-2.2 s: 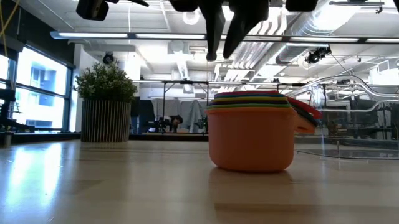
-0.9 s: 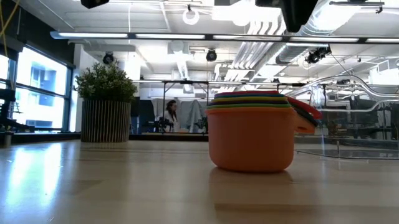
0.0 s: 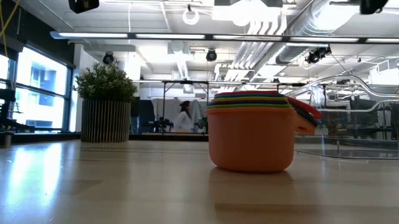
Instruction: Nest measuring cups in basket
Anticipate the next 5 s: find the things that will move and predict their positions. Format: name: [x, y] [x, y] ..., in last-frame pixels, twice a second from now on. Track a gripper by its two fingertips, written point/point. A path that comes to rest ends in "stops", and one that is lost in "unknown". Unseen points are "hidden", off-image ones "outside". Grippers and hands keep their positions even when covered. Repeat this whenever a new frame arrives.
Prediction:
robot's right gripper: [376, 10]/[370, 14] outside [343, 13]/[342, 17] [329, 37]/[327, 46] [319, 91]/[318, 98] [298, 99]/[299, 105] [306, 42]/[306, 52] outside outside outside outside

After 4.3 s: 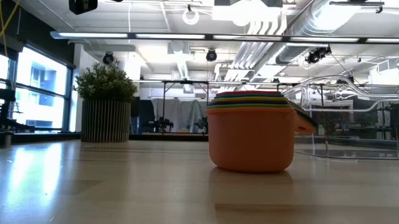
small blue measuring cup: hidden hidden hidden hidden [362, 43] [289, 17] hidden [216, 0] [230, 28] [249, 62] [264, 86]
robot's left gripper: outside outside [124, 1]/outside [124, 1]/outside [124, 2]/outside [124, 2]/outside [124, 2]/outside [125, 5]/outside [126, 10]/outside stops
robot's right gripper: outside outside outside outside outside [252, 1]/[252, 1] outside outside [199, 31]/[199, 31] [233, 76]/[233, 76] [239, 90]/[239, 90]

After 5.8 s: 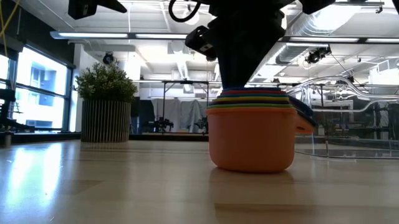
robot's left gripper: [126, 10]/outside [126, 10]/outside [126, 10]/outside [124, 6]/outside [119, 3]/outside [94, 19]/[92, 9] [89, 12]/[82, 1] [79, 11]/outside [80, 42]/[70, 32] [83, 44]/[72, 35] [83, 44]/[73, 35]
robot's right gripper: [236, 90]/[230, 92] [226, 61]/[219, 64] [242, 28]/[237, 33] outside outside outside outside outside outside outside outside

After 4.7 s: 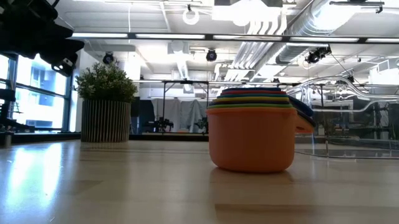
stack of colorful measuring cups with orange outer cup: [254, 131] [254, 131] [254, 131] [254, 131] [254, 131] [254, 131] [254, 131] [253, 130] [245, 128] [238, 128] [235, 129]
small blue measuring cup: [260, 105] [260, 105] [260, 105] [260, 105] [260, 105] [260, 105] [260, 105] [258, 104] [250, 103] [243, 102] [240, 103]
robot's right gripper: outside outside outside [281, 25]/[253, 35] [289, 51]/[249, 61] [298, 94]/[256, 100] [304, 125]/[261, 127] [299, 127]/[267, 130] [295, 127]/[275, 130] [291, 124]/[268, 129] [288, 134]/[259, 139]

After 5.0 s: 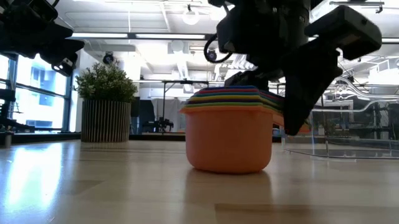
stack of colorful measuring cups with orange outer cup: [235, 129] [230, 128] [224, 128] [224, 127] [221, 126] [215, 118] [211, 115] [208, 119] [210, 122] [213, 126] [211, 127]
small blue measuring cup: [240, 103] [235, 103] [230, 102] [229, 101] [226, 100] [219, 93] [214, 91] [211, 95] [213, 100] [218, 105] [216, 106]
robot's right gripper: [288, 134]/[259, 139] [278, 141]/[259, 142] [280, 140]/[264, 142] [280, 140]/[264, 142] [279, 137]/[264, 141] [270, 130]/[256, 134] [263, 119]/[251, 124] [261, 121]/[252, 126] [254, 120]/[247, 126] [270, 138]/[263, 142] [261, 134]/[251, 140]

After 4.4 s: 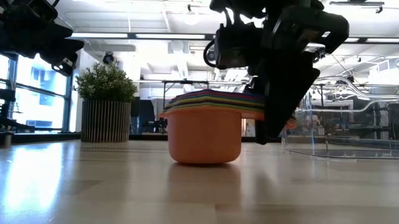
stack of colorful measuring cups with orange outer cup: [214, 126] [211, 127] [209, 127] [206, 128] [206, 128] [204, 128] [202, 128] [200, 127] [196, 124] [197, 121] [199, 119]
small blue measuring cup: [219, 105] [217, 106] [214, 107] [212, 108] [212, 108] [209, 109] [207, 109] [205, 109] [199, 106] [199, 103] [200, 100]
robot's right gripper: [270, 138]/[263, 142] [264, 135]/[254, 141] [259, 131]/[248, 139] [257, 122]/[241, 133] [250, 135]/[236, 141] [250, 140]/[243, 143] [251, 141]/[248, 145] [244, 139]/[244, 143] [233, 129]/[236, 135] [227, 121]/[231, 126] [229, 119]/[236, 126]

